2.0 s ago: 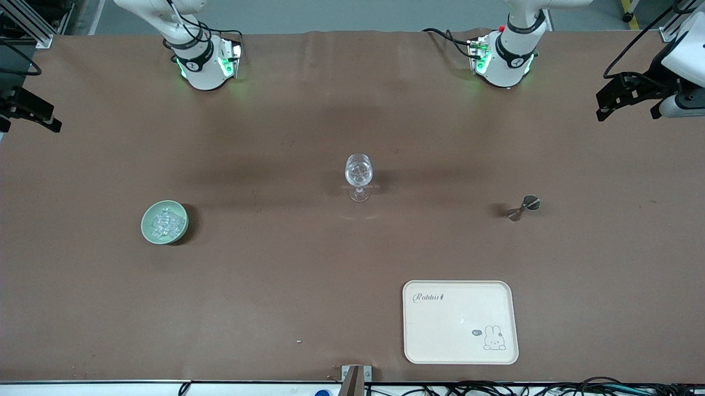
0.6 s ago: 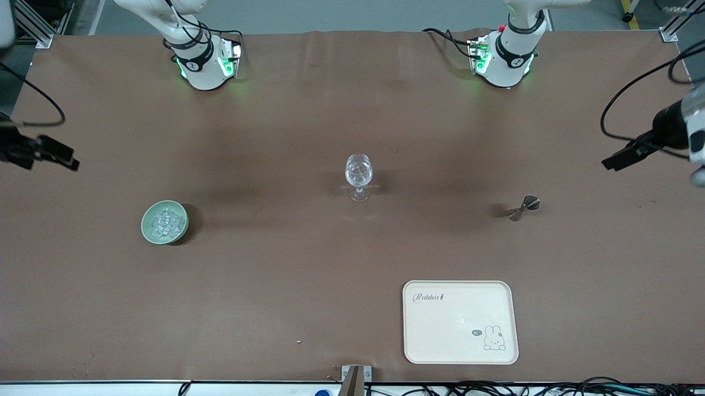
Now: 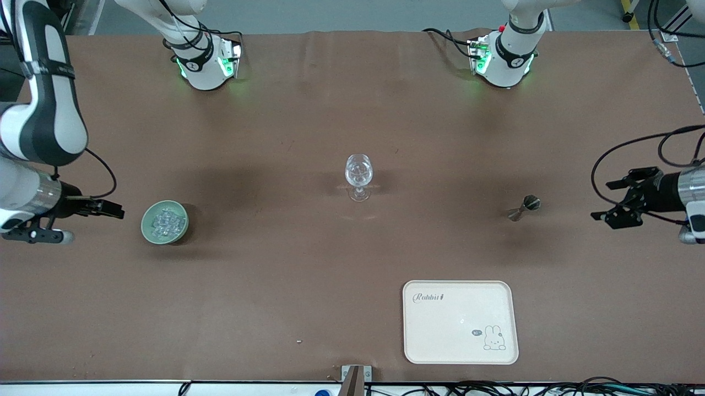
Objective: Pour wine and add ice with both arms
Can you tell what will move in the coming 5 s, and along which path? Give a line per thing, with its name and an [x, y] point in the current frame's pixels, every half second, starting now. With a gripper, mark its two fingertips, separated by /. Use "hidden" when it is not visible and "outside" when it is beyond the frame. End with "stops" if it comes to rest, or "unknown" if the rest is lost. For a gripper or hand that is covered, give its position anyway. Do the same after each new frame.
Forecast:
robot's left gripper: [593, 217]/[606, 188] [568, 232]/[571, 203] [551, 233]/[551, 204] [533, 230]/[531, 202] [524, 228]/[521, 200] [517, 221]/[516, 198] [520, 220]/[518, 197] [518, 219]/[516, 197] [515, 216]/[514, 201] stops
robot's right gripper: [88, 213]/[121, 215] [109, 215]/[138, 217] [130, 219]/[155, 220] [146, 218]/[166, 219] [149, 222]/[169, 223] [152, 223]/[170, 224] [154, 223]/[172, 223] [152, 223]/[171, 223] [151, 220]/[169, 220] [156, 218]/[169, 218] [160, 219]/[168, 219]

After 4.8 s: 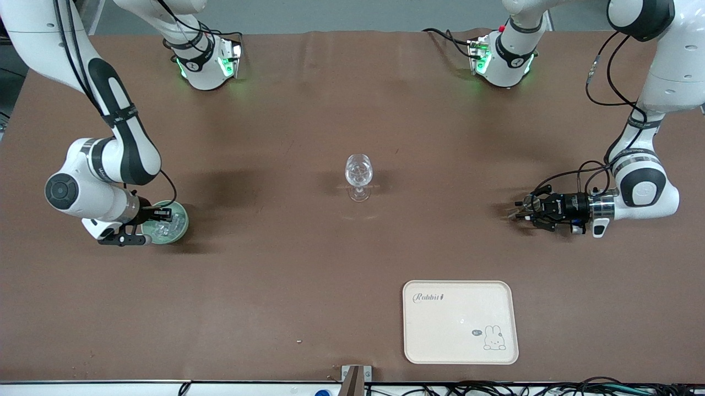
steel jigger: [524, 208] [523, 208] [512, 205] [489, 197] [455, 183] [422, 164] [392, 147] [377, 140] [367, 139] stops
clear ice cube: [167, 223] [161, 223] [139, 224] [106, 212] [68, 186] [49, 147] [52, 137] [50, 137] [46, 137] [40, 136] [39, 135]
robot's left gripper: [516, 216]/[515, 205] [514, 214]/[514, 207] [508, 211]/[508, 204] [487, 201]/[488, 194] [448, 187]/[450, 180] [412, 167]/[413, 160] [385, 150]/[386, 143] [371, 140]/[372, 132] [359, 139]/[359, 132] stops
robot's right gripper: [160, 218]/[168, 218] [157, 220]/[165, 220] [138, 219]/[148, 219] [101, 218]/[112, 217] [63, 186]/[75, 186] [44, 143]/[57, 143] [48, 135]/[61, 135] [47, 135]/[60, 135] [45, 136]/[58, 136] [30, 133]/[44, 133] [35, 133]/[49, 133]

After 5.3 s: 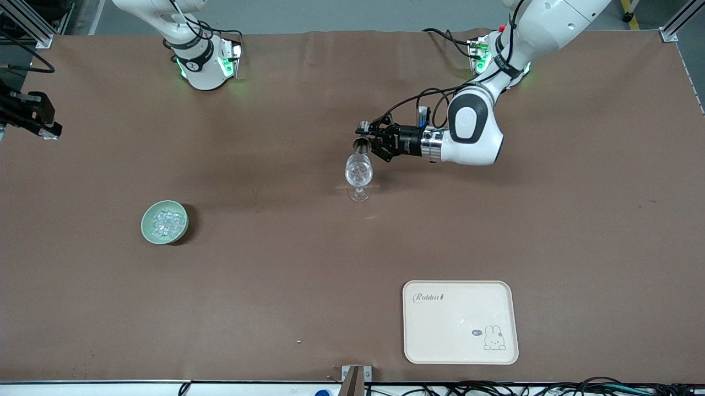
steel jigger: [362, 139] [361, 139] [361, 139] [360, 139] [359, 139] [359, 138] [359, 137] [369, 149] [393, 177] [408, 194] [412, 202]
clear ice cube: [50, 135] [55, 133] [57, 132] [58, 130] [59, 129] [60, 129] [60, 129] [67, 129] [113, 133] [206, 142] [302, 146]
robot's left gripper: [357, 139]/[356, 132] [356, 139]/[355, 133] [357, 140]/[355, 134] [355, 141]/[353, 136] [354, 141]/[352, 137] [352, 139]/[350, 135] [352, 139]/[350, 135] [361, 144]/[359, 138] [394, 177]/[392, 170] [412, 197]/[411, 189] [421, 212]/[421, 203]
robot's right gripper: [45, 133]/[59, 133] [51, 131]/[64, 130] [53, 129]/[66, 128] [54, 127]/[67, 126] [55, 126]/[69, 125] [56, 126]/[69, 125] [55, 126]/[69, 125] [57, 126]/[70, 125] [102, 132]/[115, 131] [203, 145]/[215, 145] [287, 151]/[298, 151]

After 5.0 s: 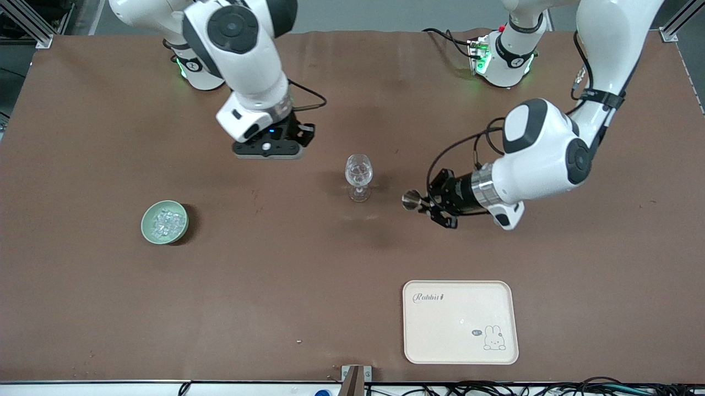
steel jigger: [412, 201] [436, 233] [460, 265] [484, 295] [486, 299] [488, 303] [491, 306] stops
clear ice cube: [302, 146] [322, 153] [341, 159] [360, 165] [360, 168] stops
robot's left gripper: [421, 211]/[420, 203] [468, 261]/[466, 253] [480, 293]/[477, 285] [480, 306]/[477, 298] [479, 310]/[476, 303] [481, 313]/[477, 305] [492, 319]/[484, 301] [521, 324]/[507, 292] [560, 300]/[564, 269] [586, 243]/[610, 218] [604, 186]/[649, 179]
robot's right gripper: [285, 151]/[296, 151] [341, 148]/[351, 148] [356, 156]/[365, 157] [355, 160]/[365, 161] [349, 162]/[367, 163] [334, 171]/[367, 174] [262, 191]/[299, 195] [174, 203]/[213, 204] [93, 196]/[133, 196] [40, 154]/[86, 156] [29, 134]/[77, 136]

